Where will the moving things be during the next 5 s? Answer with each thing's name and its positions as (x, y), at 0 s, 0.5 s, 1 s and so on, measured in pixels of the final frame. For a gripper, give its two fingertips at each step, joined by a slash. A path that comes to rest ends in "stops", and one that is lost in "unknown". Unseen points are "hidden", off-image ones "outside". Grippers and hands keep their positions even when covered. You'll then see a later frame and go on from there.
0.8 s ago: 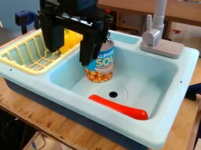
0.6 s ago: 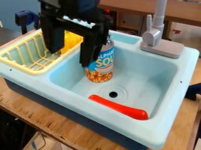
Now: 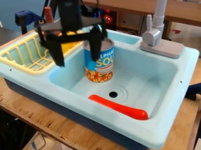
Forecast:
red toy sausage: (118, 109) (118, 109) (118, 109) (118, 109) (118, 109) (118, 109) (119, 101) (119, 92) (120, 82) (127, 88) (134, 93)
black robot gripper: (61, 66)/(96, 60) (82, 73)/(108, 65) (95, 86)/(119, 77) (104, 102)/(126, 92) (108, 111)/(126, 101) (110, 114)/(126, 107) (110, 106)/(127, 100) (110, 95)/(127, 91) (109, 84)/(128, 81) (116, 89)/(133, 90) (123, 93)/(139, 98)

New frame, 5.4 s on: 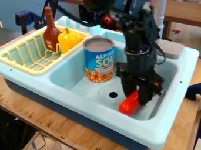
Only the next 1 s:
black robot gripper: (129, 97)/(143, 105) (129, 90)/(148, 99) (125, 71)/(151, 81)

